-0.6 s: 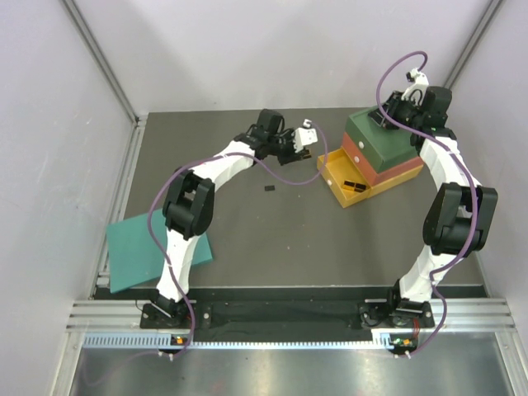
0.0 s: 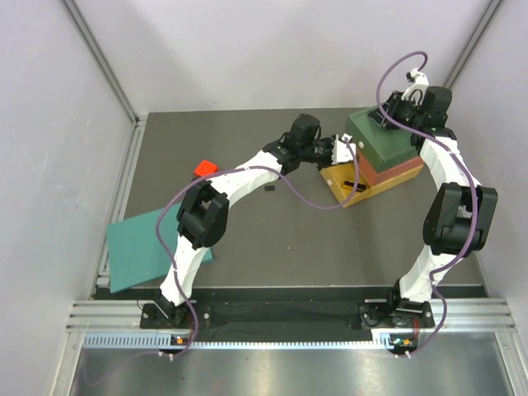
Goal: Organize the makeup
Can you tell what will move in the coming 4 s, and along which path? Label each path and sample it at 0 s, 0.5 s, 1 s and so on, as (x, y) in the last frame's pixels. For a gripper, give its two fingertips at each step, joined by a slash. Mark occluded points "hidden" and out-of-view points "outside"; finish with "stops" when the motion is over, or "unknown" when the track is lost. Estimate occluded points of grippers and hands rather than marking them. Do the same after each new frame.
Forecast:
yellow drawer: (357, 172) (357, 172) (357, 172) (358, 172) (358, 172) (364, 170) (373, 166) (380, 163) (380, 163)
robot's left gripper: (346, 155)/(346, 160) (346, 156)/(345, 171) (343, 148)/(343, 171) (321, 173)/(321, 173) (329, 184)/(329, 184) (346, 181)/(346, 181) (360, 180)/(360, 180) (335, 155)/(339, 162) (297, 113)/(316, 131)
robot's right gripper: (368, 120)/(370, 120) (368, 120)/(370, 120) (367, 119)/(370, 119) (367, 119)/(370, 119) (367, 119)/(370, 119) (367, 119)/(370, 119) (367, 119)/(370, 119) (368, 123)/(370, 123) (368, 130)/(372, 131)

